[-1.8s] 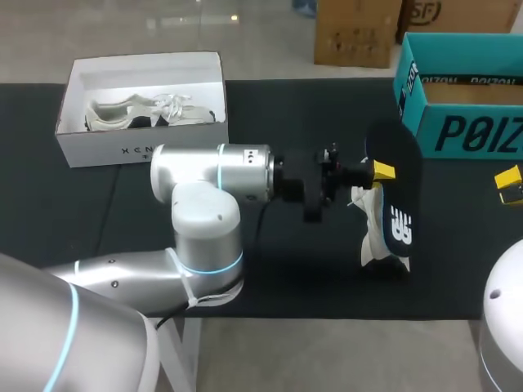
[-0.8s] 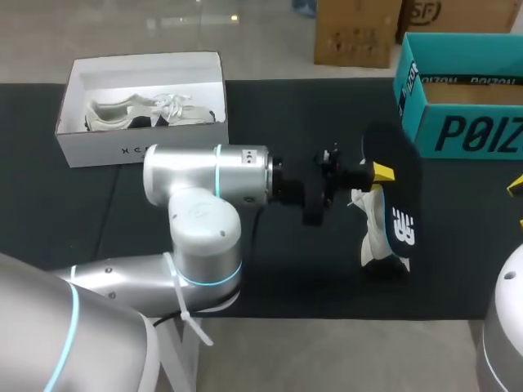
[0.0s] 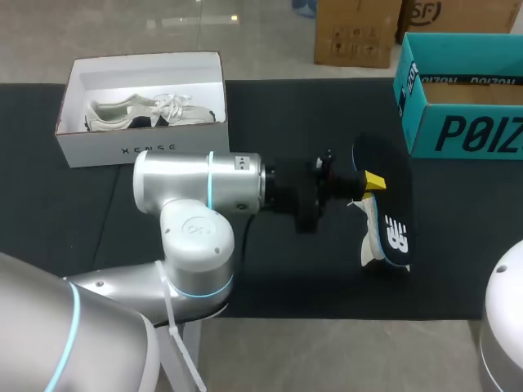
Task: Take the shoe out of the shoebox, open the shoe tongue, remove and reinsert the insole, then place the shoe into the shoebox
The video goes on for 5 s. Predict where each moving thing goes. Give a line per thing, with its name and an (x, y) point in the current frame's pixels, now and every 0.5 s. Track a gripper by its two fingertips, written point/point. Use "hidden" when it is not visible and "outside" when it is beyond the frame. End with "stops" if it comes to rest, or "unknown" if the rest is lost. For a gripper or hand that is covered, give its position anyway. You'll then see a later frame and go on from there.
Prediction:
black insole with blue edge: (387, 198) (389, 204) (391, 207) (392, 209) (395, 223) (394, 247) (386, 261) (382, 259) (384, 253) (381, 255) (388, 249)
robot's left gripper: (384, 187)/(384, 188) (388, 194)/(388, 196) (388, 194)/(387, 196) (388, 194)/(387, 196) (392, 213)/(392, 215) (392, 236)/(392, 238) (379, 248)/(379, 250) (380, 248)/(379, 251) (376, 239)/(376, 241) (367, 254)/(367, 256) (383, 236)/(383, 239)

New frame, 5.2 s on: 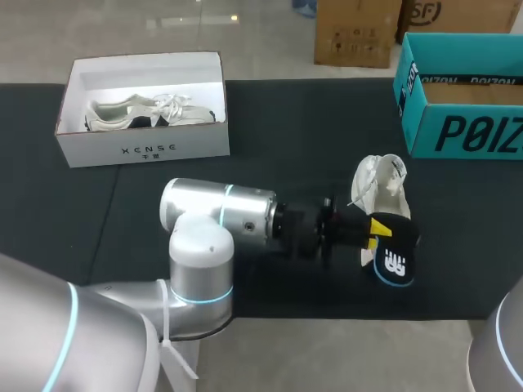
black insole with blue edge: (393, 244) (393, 242) (390, 232) (386, 221) (384, 214) (386, 216) (392, 215) (398, 214) (397, 215) (392, 218) (381, 207)
robot's left gripper: (390, 237)/(390, 239) (393, 234)/(392, 236) (389, 232)/(389, 234) (389, 216)/(388, 218) (383, 212)/(383, 214) (392, 199)/(386, 221) (391, 211)/(391, 213) (406, 209)/(406, 211) (404, 210)/(404, 212) (391, 218)/(390, 220) (377, 208)/(377, 210)

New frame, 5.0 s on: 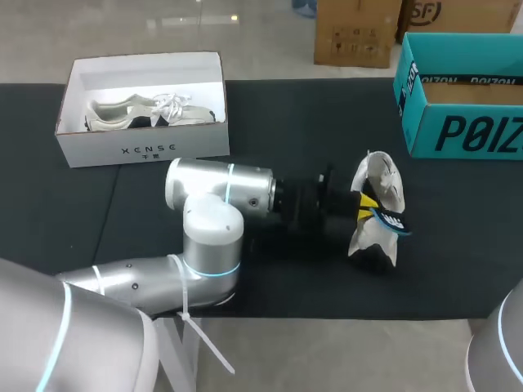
robot's left gripper: (377, 208)/(377, 210) (380, 204)/(378, 211) (385, 185)/(374, 221) (381, 200)/(374, 221) (384, 206)/(377, 224) (378, 207)/(369, 223) (383, 211)/(372, 226) (379, 217)/(378, 218) (377, 217)/(376, 218) (373, 211)/(373, 211) (385, 214)/(382, 217)

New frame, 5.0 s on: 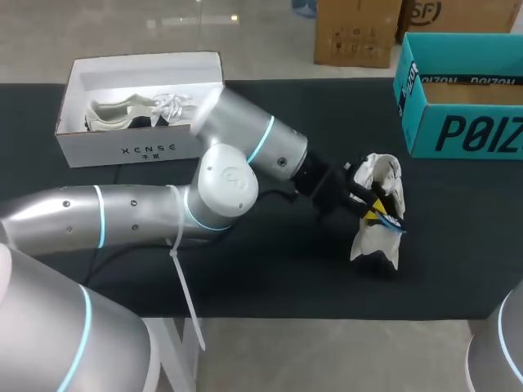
robot's left gripper: (385, 214)/(382, 217) (380, 220)/(378, 222) (383, 212)/(382, 214) (396, 208)/(388, 216) (386, 211)/(381, 217) (385, 217)/(384, 219) (390, 219)/(388, 221) (395, 198)/(370, 220) (393, 177)/(361, 198) (387, 201)/(381, 203) (375, 210)/(375, 210)

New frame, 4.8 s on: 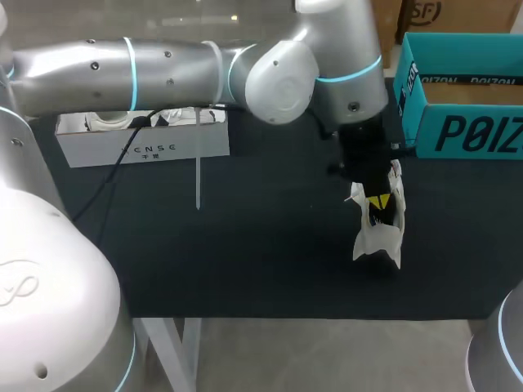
robot's left gripper: (381, 206)/(381, 206) (373, 216)/(373, 216) (381, 231)/(381, 231) (389, 238)/(389, 238) (385, 230)/(385, 230) (388, 239)/(388, 239) (375, 207)/(375, 207) (386, 197)/(386, 197) (389, 204)/(380, 205) (402, 206)/(364, 207) (403, 204)/(363, 206)

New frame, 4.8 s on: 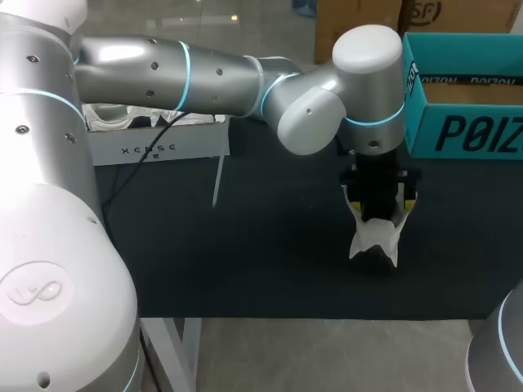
robot's left gripper: (403, 205)/(362, 207) (402, 201)/(362, 202) (404, 189)/(363, 190) (411, 170)/(369, 170) (403, 151)/(362, 150) (394, 151)/(384, 151) (389, 175)/(389, 175) (390, 176)/(390, 176) (382, 167)/(382, 167) (381, 197)/(381, 197) (377, 193)/(377, 193)

